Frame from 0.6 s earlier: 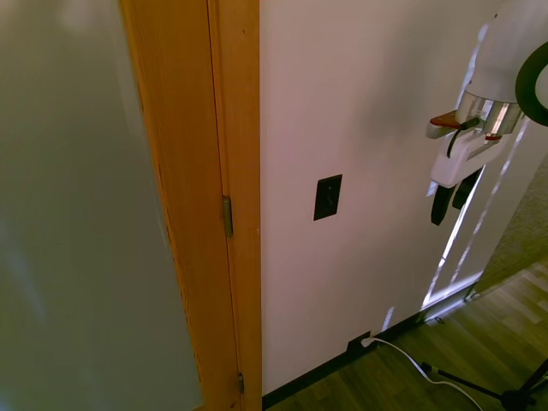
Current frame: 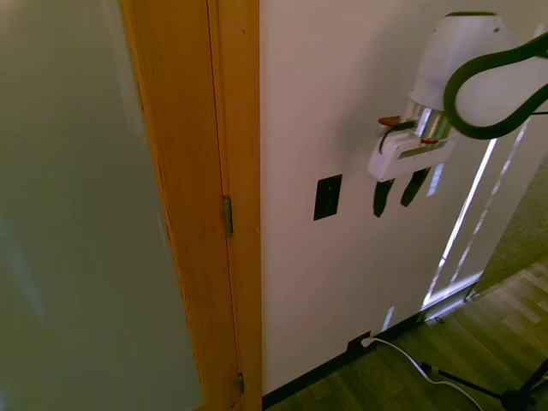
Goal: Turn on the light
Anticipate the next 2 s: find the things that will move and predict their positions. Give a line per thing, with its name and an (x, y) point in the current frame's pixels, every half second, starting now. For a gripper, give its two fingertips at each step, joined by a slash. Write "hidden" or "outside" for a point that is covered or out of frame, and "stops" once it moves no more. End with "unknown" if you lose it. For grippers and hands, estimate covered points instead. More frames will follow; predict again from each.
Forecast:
white robot gripper with black fingers: (378, 217)/(404, 205) (324, 218)/(353, 209) (325, 209)/(348, 202) (321, 211)/(337, 205) (325, 208)/(332, 205)

